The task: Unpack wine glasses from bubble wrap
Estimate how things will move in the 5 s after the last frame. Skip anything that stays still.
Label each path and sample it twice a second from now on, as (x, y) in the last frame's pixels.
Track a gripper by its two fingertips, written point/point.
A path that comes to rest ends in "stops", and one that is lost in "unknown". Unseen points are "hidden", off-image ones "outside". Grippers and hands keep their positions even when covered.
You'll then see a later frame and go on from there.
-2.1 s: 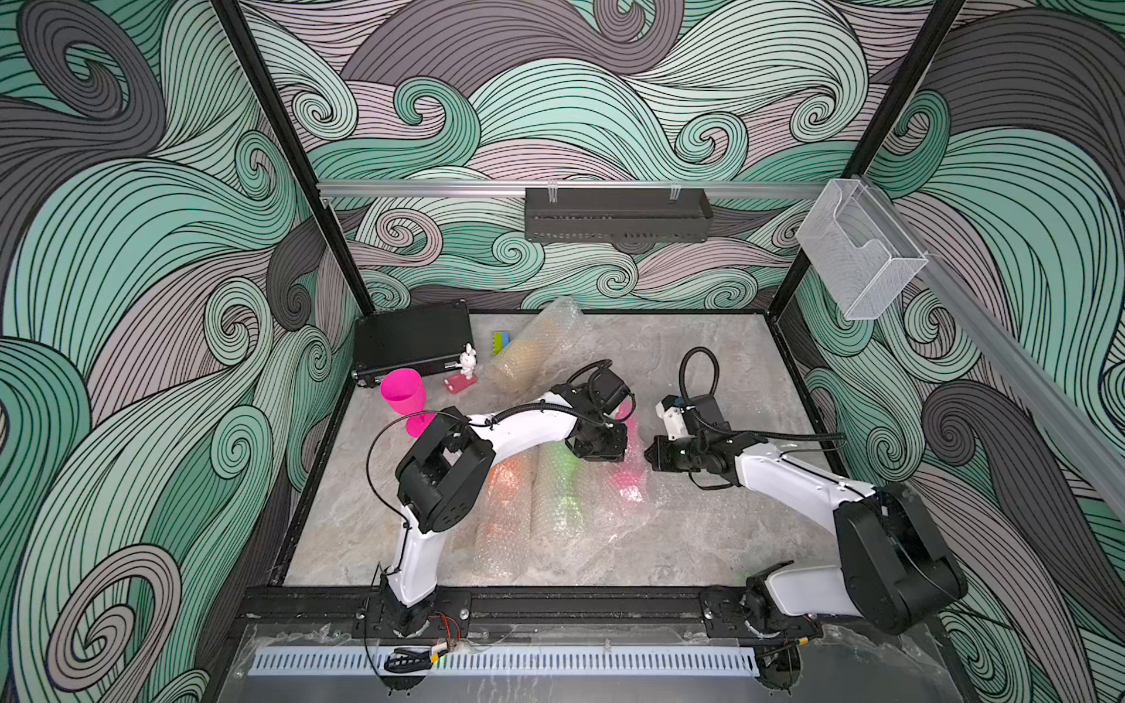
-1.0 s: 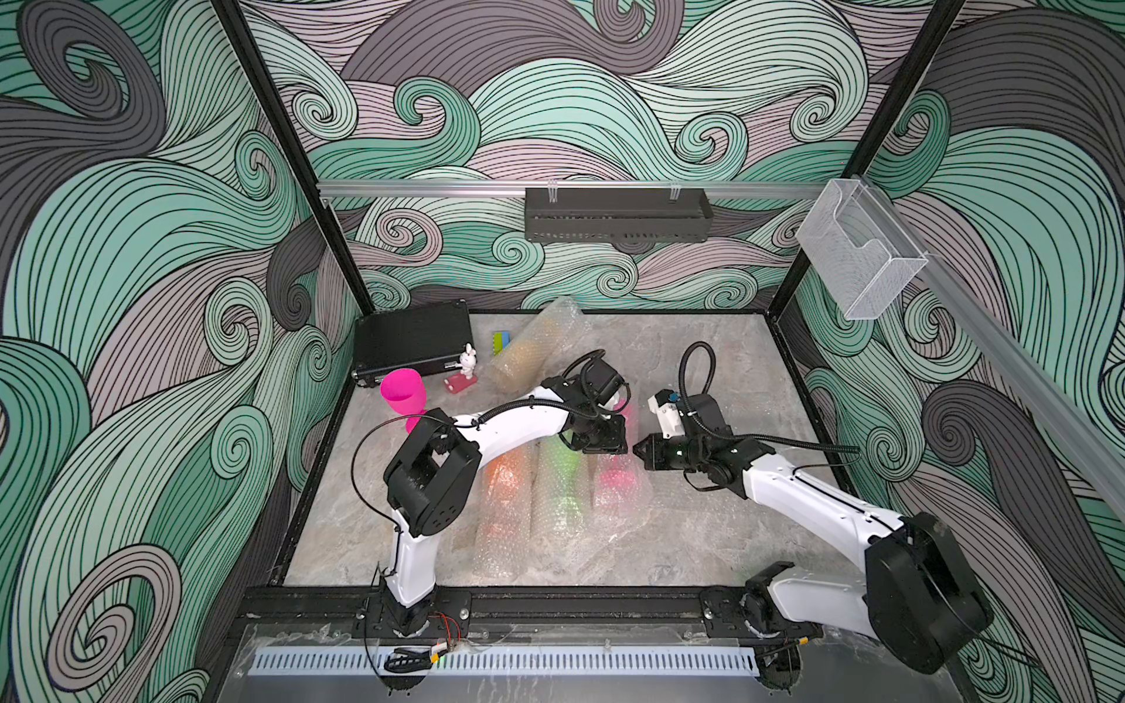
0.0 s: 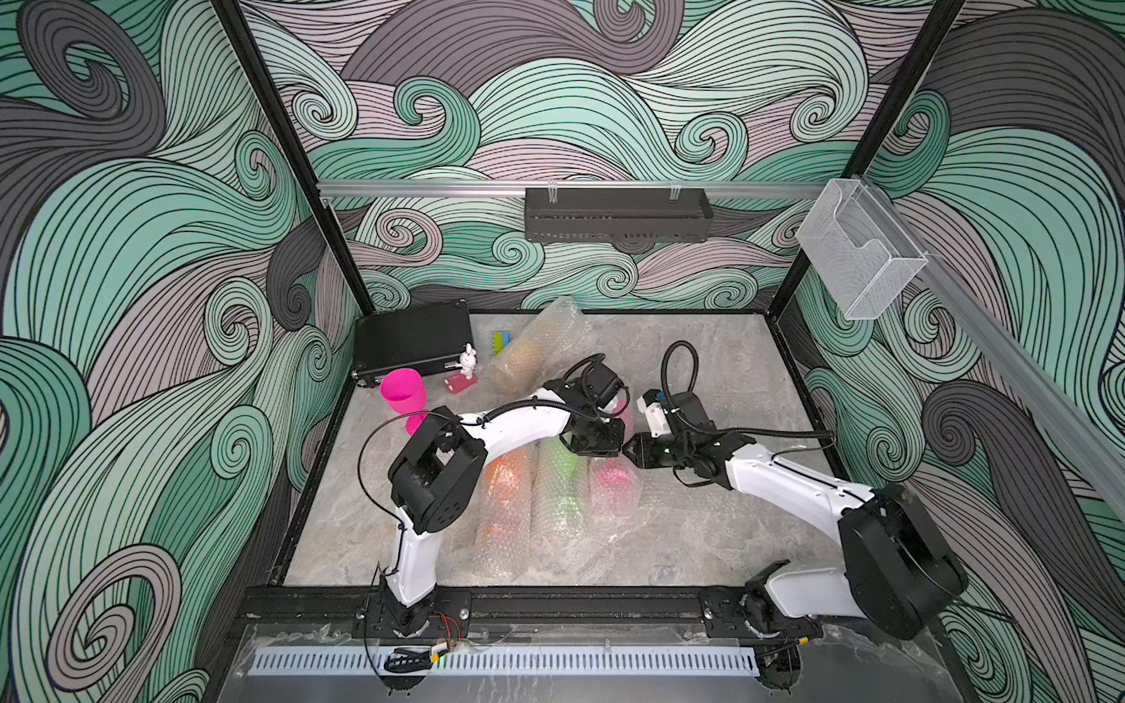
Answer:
robot's left gripper: (615, 454)/(617, 454) (610, 455)/(624, 455) (613, 457)/(616, 457) (615, 457)/(616, 457) (617, 451)/(619, 451) (604, 449)/(615, 450) (592, 456)/(608, 457) (602, 462)/(603, 462) (602, 454)/(604, 455) stops

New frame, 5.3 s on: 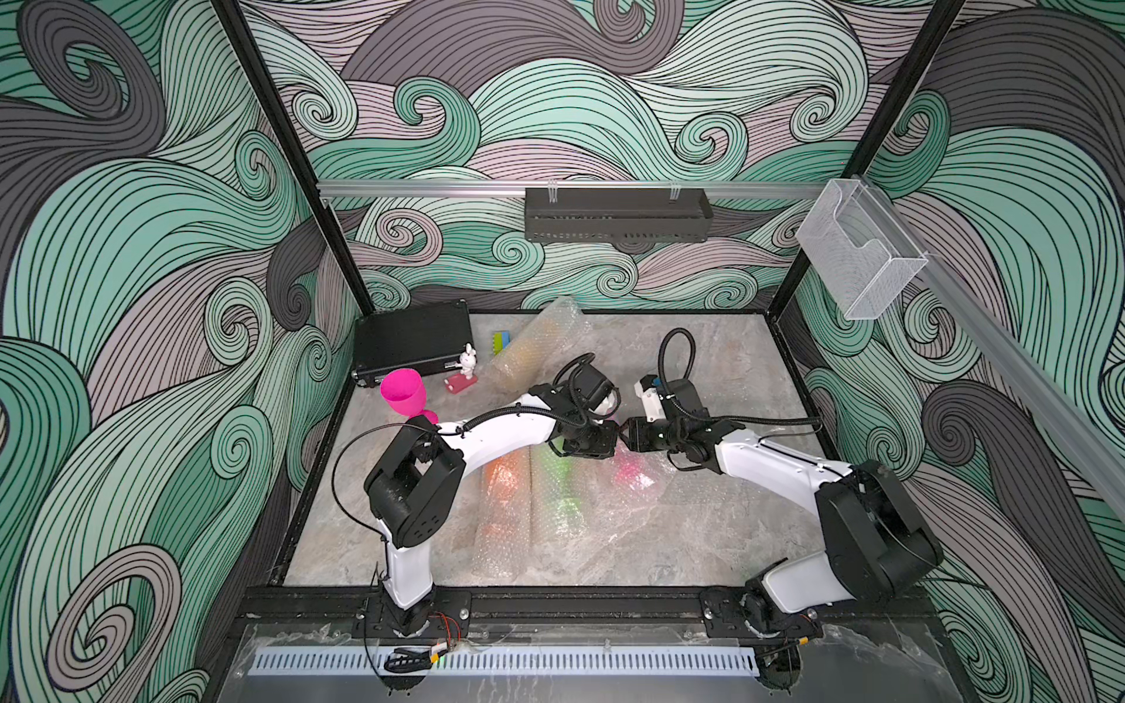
pink wine glass: (626, 450) (626, 450) (626, 450) (627, 449) (638, 438) (652, 434) (656, 439) (655, 440) (649, 441) (641, 440) (634, 438)
clear bubble wrap sheet: (624, 462) (626, 462) (628, 460) (631, 459) (638, 453) (643, 451) (646, 452) (650, 451) (658, 450) stops
robot's left gripper: (611, 454)/(613, 454) (612, 455)/(614, 455) (609, 459)/(611, 459) (610, 456)/(611, 456) (620, 447)/(622, 447) (637, 446)/(648, 448) (625, 453)/(642, 455) (632, 444)/(650, 446) (634, 453)/(653, 456) (595, 459)/(613, 462) (587, 426)/(605, 428)
robot's right gripper: (617, 432)/(633, 431) (616, 430)/(630, 430) (621, 423)/(626, 424) (635, 408)/(637, 408) (666, 407)/(666, 407) (702, 411)/(702, 411) (715, 411)/(721, 414) (727, 413)/(749, 425) stops

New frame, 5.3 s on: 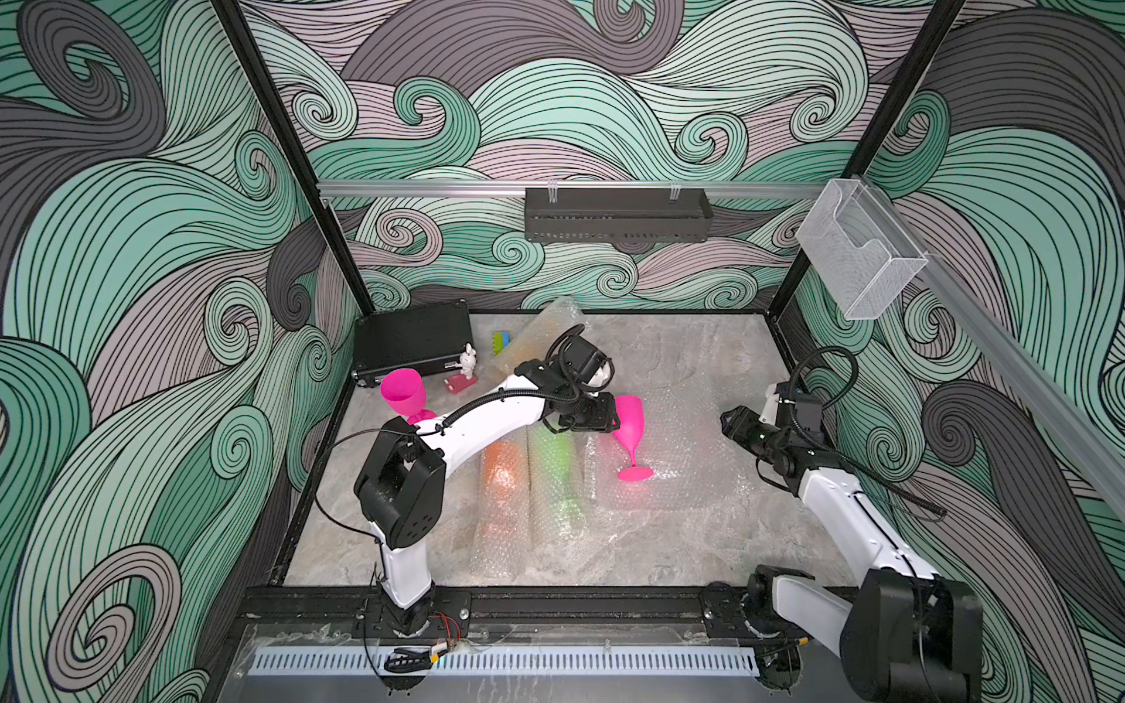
pink wine glass: (629, 438) (629, 438) (628, 438) (628, 438) (628, 438) (629, 438) (635, 436) (641, 432) (640, 430) (630, 423) (617, 409)
robot's left gripper: (602, 425)/(619, 426) (603, 459)/(615, 458) (600, 466)/(610, 466) (601, 466)/(611, 466) (603, 467)/(613, 466) (612, 457)/(627, 454) (622, 458)/(636, 453) (635, 452)/(645, 449) (639, 453)/(642, 452) (632, 441)/(635, 441) (609, 427)/(612, 428)
robot's right gripper: (722, 416)/(743, 430) (722, 416)/(742, 430) (740, 417)/(760, 438) (759, 408)/(771, 432) (729, 404)/(740, 424) (688, 410)/(702, 425) (668, 418)/(682, 431) (662, 422)/(676, 434) (662, 423)/(676, 434) (674, 406)/(689, 417) (679, 400)/(693, 411)

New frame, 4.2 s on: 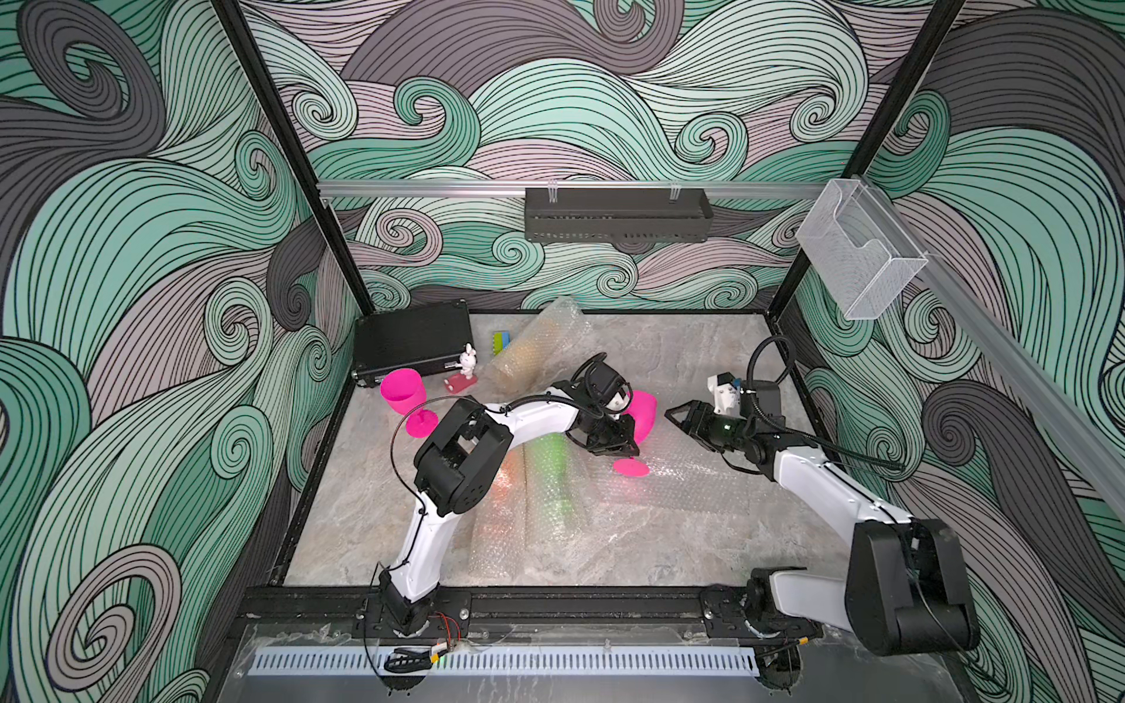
pink wine glass: (638, 431) (625, 417) (614, 409) (611, 412) (616, 413) (621, 414) (631, 396) (641, 373) (657, 357) (677, 343) (692, 325)
robot's left gripper: (634, 454)/(636, 453) (626, 432)/(629, 432) (592, 431)/(595, 433) (591, 424)/(593, 427) (600, 415)/(601, 418) (598, 409)/(601, 416) (590, 388)/(610, 418) (546, 376)/(579, 392) (503, 394)/(536, 394) (491, 411)/(523, 407) (491, 412)/(522, 407)
robot's right gripper: (666, 413)/(680, 424) (678, 406)/(692, 417) (678, 399)/(692, 411) (665, 397)/(676, 408) (654, 408)/(660, 412) (656, 410)/(656, 410) (661, 390)/(661, 391) (672, 364)/(672, 364) (683, 353)/(684, 353) (707, 335)/(708, 335) (722, 315)/(723, 315)

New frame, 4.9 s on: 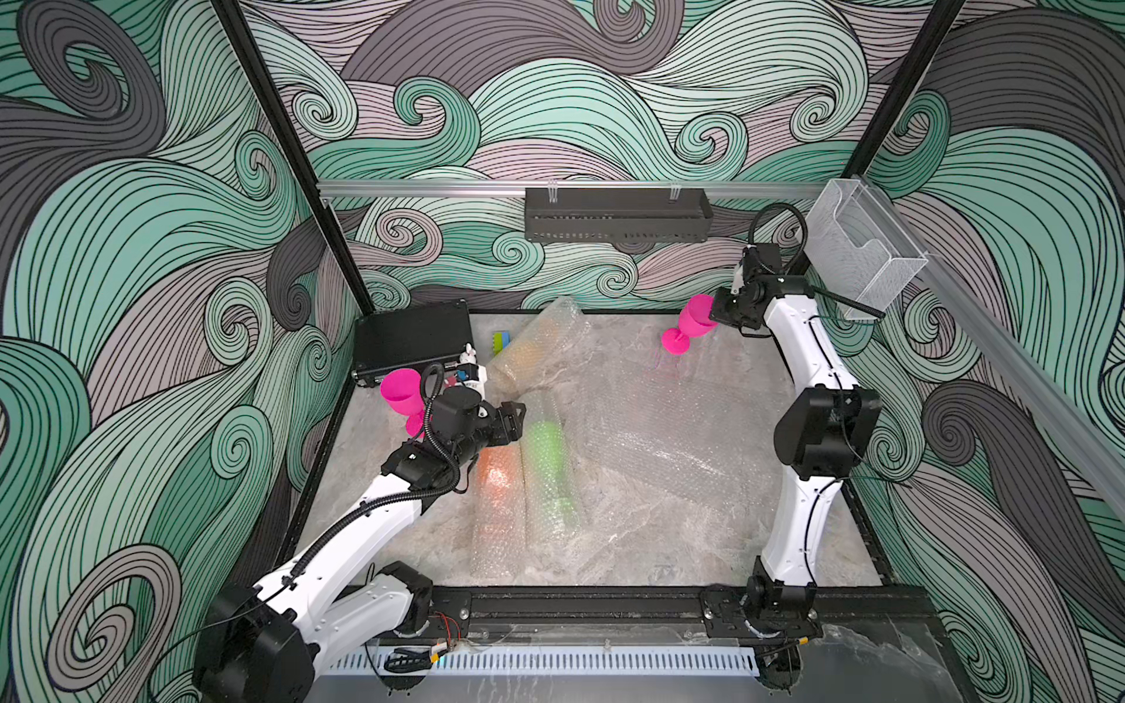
green glass in bubble wrap: (548, 466) (548, 466) (548, 466) (548, 466) (548, 466) (551, 466) (553, 466) (553, 460) (555, 447) (567, 432) (559, 453)
robot's left gripper: (491, 412)/(522, 407) (491, 415)/(522, 409) (493, 417)/(524, 411) (489, 420)/(520, 413) (509, 427)/(537, 421) (534, 455)/(562, 451) (533, 466)/(556, 465) (542, 465)/(544, 465) (538, 446)/(540, 446) (562, 429)/(563, 429) (557, 455)/(558, 455)
robot's right gripper: (720, 315)/(721, 315) (724, 326)/(725, 326) (719, 319)/(727, 321) (717, 310)/(731, 313) (715, 315)/(731, 319) (660, 378)/(673, 381) (628, 405)/(640, 407) (618, 416)/(630, 417) stops

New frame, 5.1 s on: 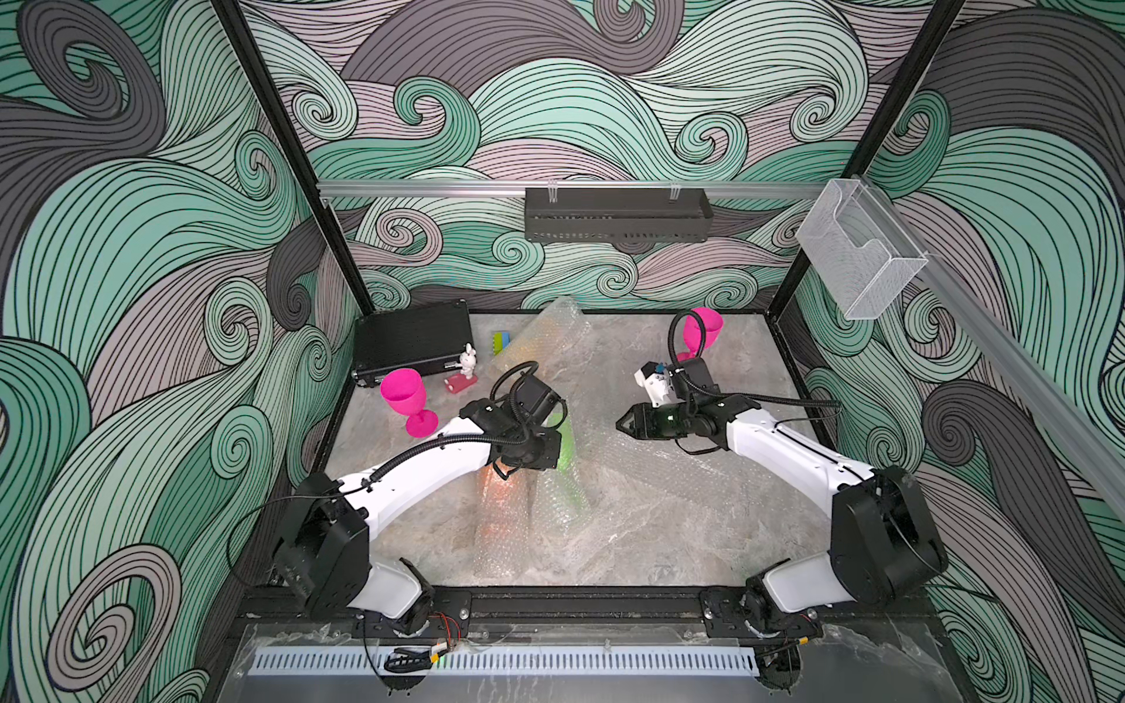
robot's left gripper: (548, 458)/(549, 458) (541, 460)/(567, 465) (507, 438)/(536, 437) (490, 450)/(518, 444) (502, 448)/(529, 442) (523, 463)/(544, 456) (540, 476)/(554, 470) (549, 480)/(564, 473) (556, 481)/(562, 478) (555, 468)/(557, 468) (556, 470)/(557, 470)
robot's right gripper: (616, 426)/(629, 427) (617, 427)/(630, 428) (577, 453)/(595, 447) (545, 478)/(563, 466) (578, 476)/(583, 474) (588, 482)/(593, 480) (591, 484)/(596, 483) (589, 485)/(595, 483) (585, 485)/(593, 484) (592, 478)/(605, 474) (578, 456)/(594, 451)

